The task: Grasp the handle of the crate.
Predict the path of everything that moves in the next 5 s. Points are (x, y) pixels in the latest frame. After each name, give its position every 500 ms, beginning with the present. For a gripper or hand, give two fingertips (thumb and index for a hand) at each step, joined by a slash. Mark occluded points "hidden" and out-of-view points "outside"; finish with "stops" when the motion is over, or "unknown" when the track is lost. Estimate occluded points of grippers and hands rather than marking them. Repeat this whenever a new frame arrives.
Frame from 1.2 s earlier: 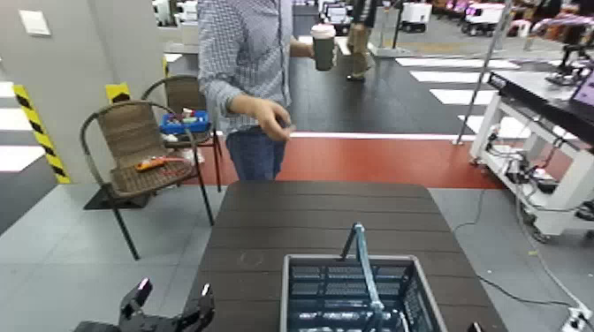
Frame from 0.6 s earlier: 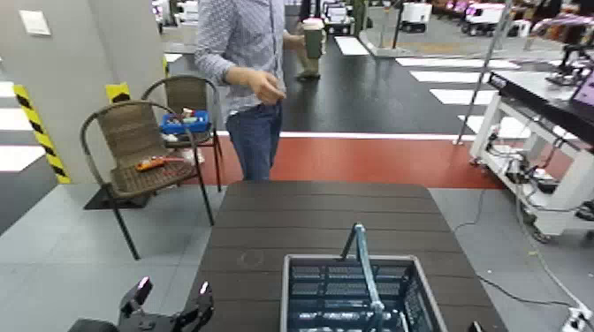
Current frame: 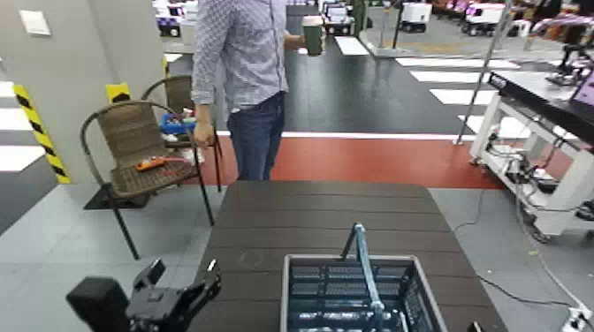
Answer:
blue-grey plastic crate with handle: (358, 295) (358, 295) (358, 295) (358, 295) (358, 295) (358, 295) (358, 295) (358, 295) (358, 293) (358, 289) (345, 290)
hand on the left: (213, 140)/(206, 147) (249, 130)/(247, 139) (226, 136)/(223, 143) (238, 138)/(236, 147) (234, 144)/(231, 154) stops
robot's left gripper: (163, 268)/(216, 269) (210, 242)/(250, 241) (247, 248)/(277, 238) (281, 252)/(308, 237) (310, 264)/(335, 245) (334, 276)/(358, 251) (354, 281)/(375, 251) (372, 278)/(387, 251) (385, 268)/(388, 261) (386, 265)/(386, 263) (374, 264)/(374, 262)
robot's right gripper: (404, 330)/outside (402, 330)/(472, 330) (400, 330)/(470, 330) (397, 329)/(466, 328) (394, 327)/(463, 326) (392, 326)/(459, 324) stops

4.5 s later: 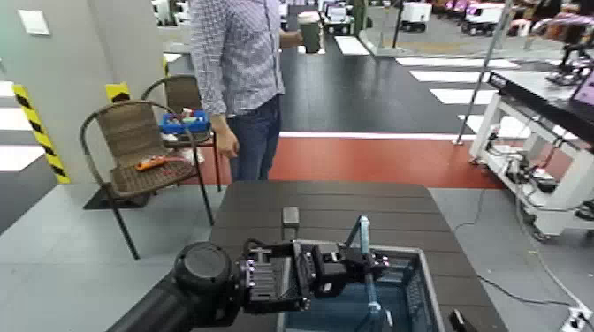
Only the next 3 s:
blue-grey plastic crate with handle: (358, 289) (345, 290) (329, 291) (330, 295) (308, 308) (307, 311) (312, 312)
robot's left gripper: (386, 265)/(386, 263) (374, 264)/(374, 262) (356, 268)/(356, 266) (351, 271)/(351, 269) (336, 295)/(337, 293) (337, 300)/(337, 298) (340, 301)/(340, 299)
robot's right gripper: (389, 323)/(456, 320) (391, 323)/(459, 322) (395, 324)/(463, 323) (399, 325)/(468, 326) stops

